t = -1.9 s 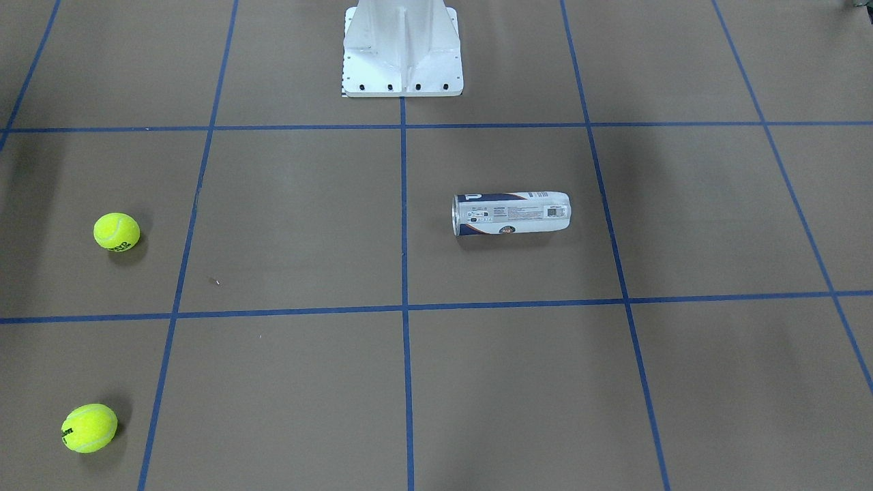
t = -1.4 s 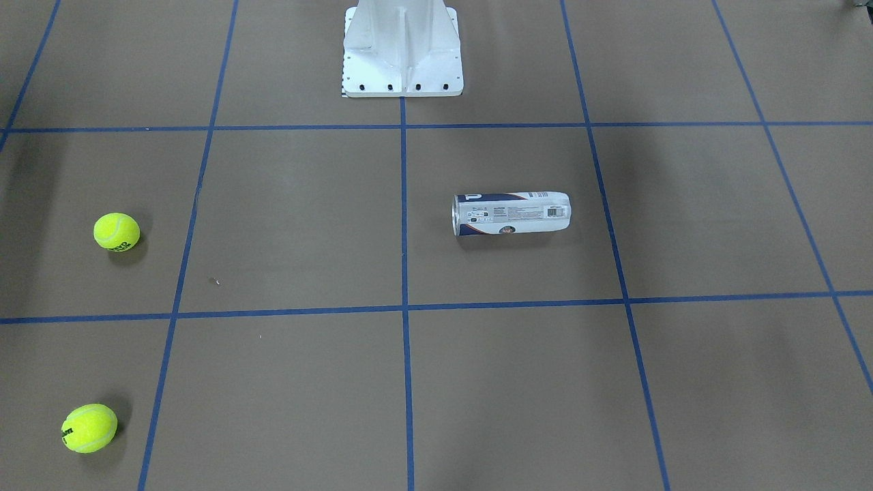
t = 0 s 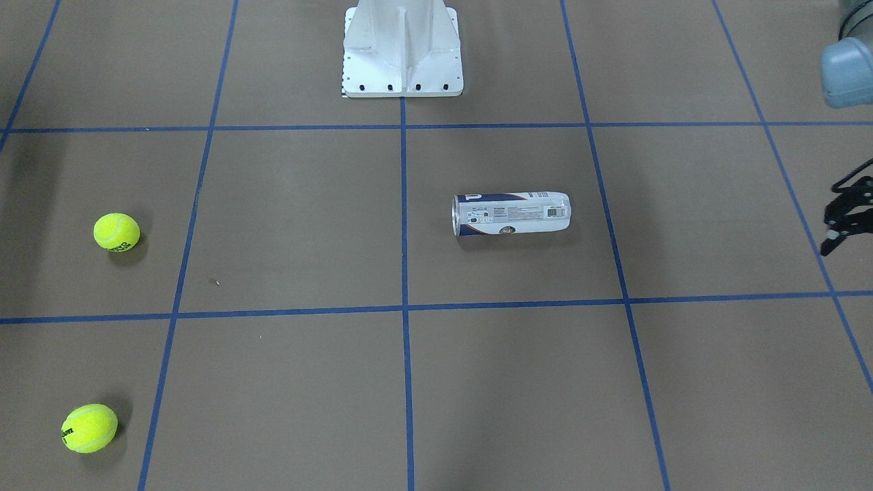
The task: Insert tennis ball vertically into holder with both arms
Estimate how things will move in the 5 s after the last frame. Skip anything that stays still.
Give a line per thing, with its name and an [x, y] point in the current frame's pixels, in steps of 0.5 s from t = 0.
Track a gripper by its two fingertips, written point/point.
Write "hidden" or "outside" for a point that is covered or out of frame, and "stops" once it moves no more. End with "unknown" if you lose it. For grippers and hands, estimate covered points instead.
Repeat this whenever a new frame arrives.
robot's left gripper: outside/[825, 251] [737, 287]/[676, 243] [609, 256]/[574, 206] [500, 220]/[483, 171] [458, 223]/[449, 177] [452, 224]/[446, 181] [456, 229]/[450, 187] [460, 233]/[455, 191] [457, 227]/[453, 186] [457, 226]/[453, 186] [462, 231]/[458, 191]

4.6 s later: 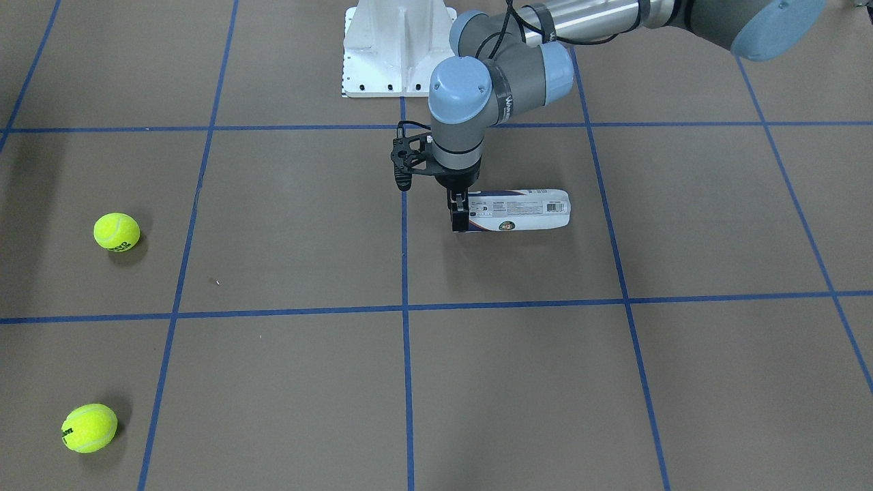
clear tennis ball can: [511, 210] [511, 208] [511, 205] [510, 203] [507, 200] [491, 198] [446, 200] [401, 202] [407, 203] [422, 206] [428, 213]
robot's left gripper: [458, 227]/[454, 187] [462, 231]/[458, 191] [459, 228]/[455, 189] [456, 227]/[453, 189] [454, 223]/[451, 190] [444, 215]/[442, 181] [416, 206]/[410, 172] [365, 208]/[349, 170] [377, 213]/[354, 170] [425, 206]/[400, 163] [437, 215]/[410, 173]

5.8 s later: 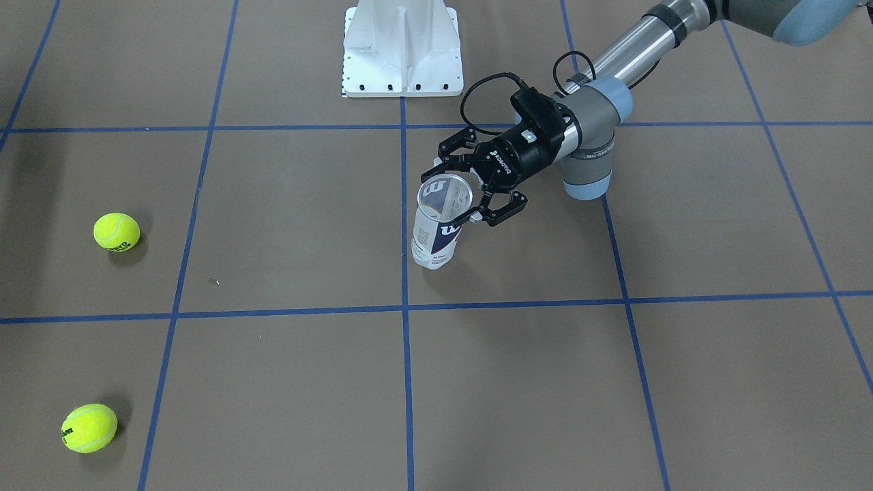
robot's left gripper: [451, 221]/[423, 182] [452, 225]/[424, 186] [452, 227]/[424, 189] [453, 227]/[424, 187] [458, 229]/[425, 183] [458, 229]/[425, 183] [498, 227]/[462, 180] [531, 215]/[498, 169] [524, 215]/[499, 168] [518, 219]/[495, 174] [505, 235]/[483, 189]

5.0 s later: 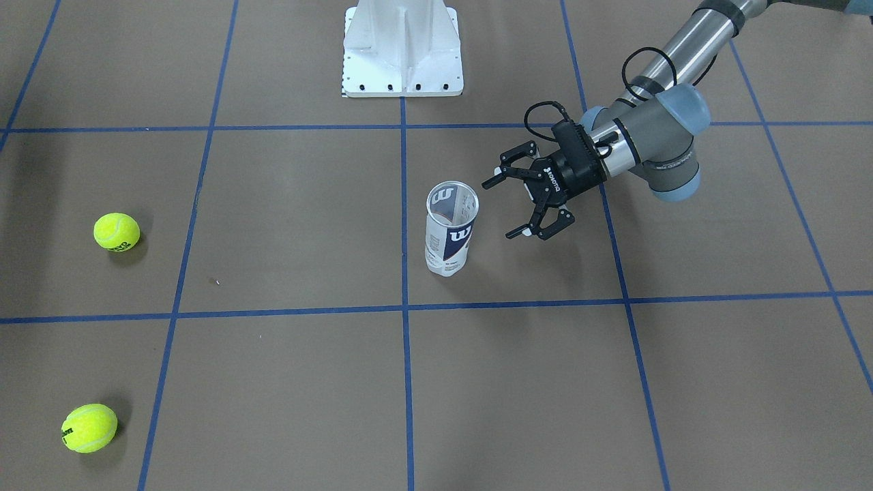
robot's left gripper: [505, 235]/[484, 189] [491, 230]/[471, 185] [477, 238]/[458, 192] [476, 240]/[457, 195] [477, 242]/[458, 198] stops
robot's right gripper: outside outside outside outside outside [79, 222]/[23, 237] [117, 221]/[64, 235] [133, 221]/[82, 235] [136, 226]/[85, 240] [142, 232]/[92, 246] [138, 237]/[100, 247]

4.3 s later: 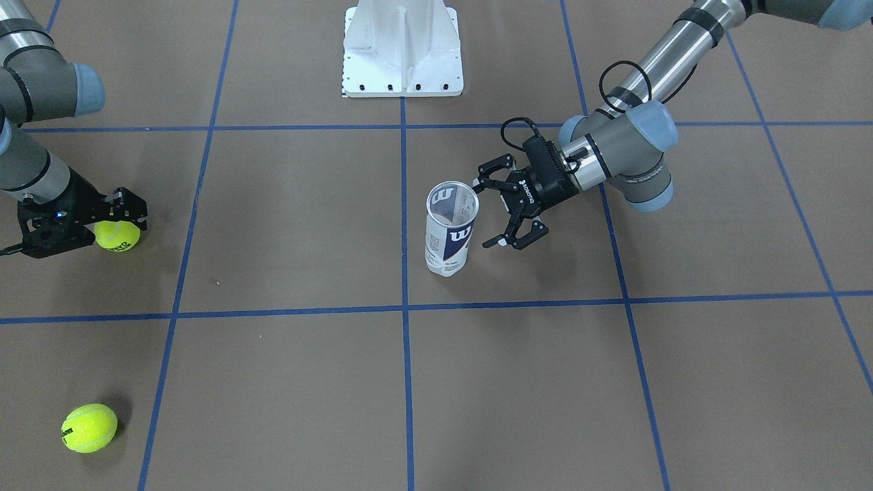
yellow tennis ball: [117, 232] [114, 236] [110, 241] [112, 244] [131, 245] [149, 240] [160, 226] [162, 224] [164, 223] [168, 221] [172, 218]
robot's left gripper: [482, 244]/[463, 200] [483, 245]/[464, 200] [482, 245]/[463, 200] [482, 245]/[462, 200] [477, 246]/[458, 202] [469, 244]/[451, 199] [469, 245]/[450, 201] [470, 249]/[451, 206] [464, 254]/[444, 210] stops
robot's right gripper: [141, 230]/[90, 243] [141, 234]/[94, 247] [133, 242]/[97, 252] [131, 251]/[93, 263] [151, 252]/[113, 268] [171, 239]/[134, 259] [184, 222]/[145, 243] [187, 220]/[148, 241] [189, 220]/[150, 241] [192, 218]/[152, 240] [196, 216]/[157, 238]

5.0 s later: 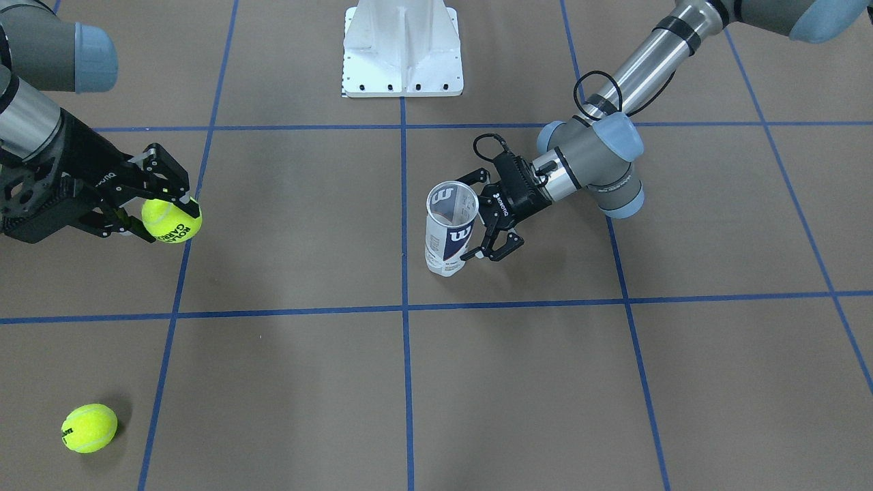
yellow tennis ball: [172, 218] [187, 212] [203, 205] [224, 195] [266, 179] [332, 158] [404, 167] [439, 177] [451, 187] stops
robot's right gripper: [196, 216]/[157, 238] [200, 213]/[161, 235] [223, 205]/[184, 228] [247, 190]/[209, 216] [286, 174]/[249, 201] [361, 153]/[323, 181] [438, 160]/[400, 187] [476, 182]/[437, 207] stops

